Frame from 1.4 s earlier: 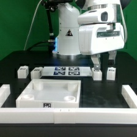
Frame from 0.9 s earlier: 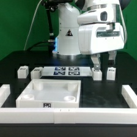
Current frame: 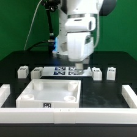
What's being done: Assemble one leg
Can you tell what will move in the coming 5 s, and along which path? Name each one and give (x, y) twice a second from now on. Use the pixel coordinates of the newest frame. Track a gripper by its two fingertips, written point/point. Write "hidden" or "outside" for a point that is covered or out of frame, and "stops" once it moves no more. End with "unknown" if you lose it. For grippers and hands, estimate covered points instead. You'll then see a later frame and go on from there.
white square tabletop: (52, 94) (52, 94) (52, 94) (52, 94) (51, 95) (49, 94) (54, 95) (65, 95) (70, 96) (90, 98) (98, 99)
gripper: (81, 74)/(85, 70) (78, 74)/(83, 70) (66, 78)/(68, 73) (59, 89)/(63, 82) (58, 89)/(60, 85) (59, 87)/(59, 86) (59, 87)/(59, 86) (73, 88)/(73, 87) (75, 88)/(75, 87) (92, 90)/(92, 89) (100, 89)/(99, 88)

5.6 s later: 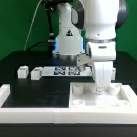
gripper: (100, 92)/(98, 86) (100, 94)/(98, 84) (101, 78)/(101, 71) (100, 76)/(103, 69) (94, 74)/(107, 69) (95, 70)/(113, 69) (98, 69)/(117, 70) (103, 69)/(121, 70) (100, 68)/(118, 69) (103, 64)/(120, 65) (107, 68)/(124, 69)

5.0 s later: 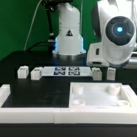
white table leg with tags: (111, 73) (111, 73) (114, 74) (114, 74) (114, 68) (116, 63) (117, 60) (116, 58) (116, 56) (113, 58) (115, 62)
gripper: (107, 68)/(124, 69) (107, 71)/(125, 72) (109, 72)/(122, 72) (112, 72)/(119, 72) (112, 69)/(120, 69) (113, 57)/(121, 58) (112, 59)/(121, 58) (116, 54)/(125, 53) (116, 54)/(125, 53) (109, 55)/(118, 54) (109, 61)/(119, 60)

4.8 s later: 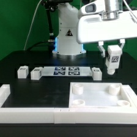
white table leg with tags: (113, 59) (117, 65) (121, 72) (123, 78) (123, 84) (124, 88) (124, 91) stops
gripper: (108, 56)/(118, 55) (115, 69)/(126, 68) (122, 72)/(134, 70) (116, 76)/(127, 74) (116, 81)/(127, 80) (118, 83)/(129, 82) (117, 88)/(128, 87) (111, 89)/(134, 86) (111, 86)/(135, 83) (111, 79)/(135, 76) (112, 81)/(136, 76)

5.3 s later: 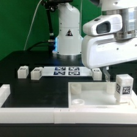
gripper: (113, 81)/outside (111, 85)/(136, 80) (117, 84)/(131, 81) (118, 84)/(130, 82) (118, 83)/(130, 83) (124, 82)/(132, 85) (121, 80)/outside (113, 85)/outside (116, 86)/outside (120, 85)/(132, 84) (119, 85)/(131, 85)

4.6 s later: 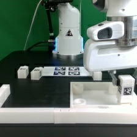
gripper: (120, 85)/(132, 84) (120, 85)/(132, 86) (126, 85)/(133, 88) (119, 85)/(136, 88) (117, 84)/outside (113, 86)/outside (117, 85)/(134, 83) (120, 85)/(132, 84) (121, 84)/(132, 86) (123, 83)/(131, 87) (118, 82)/outside

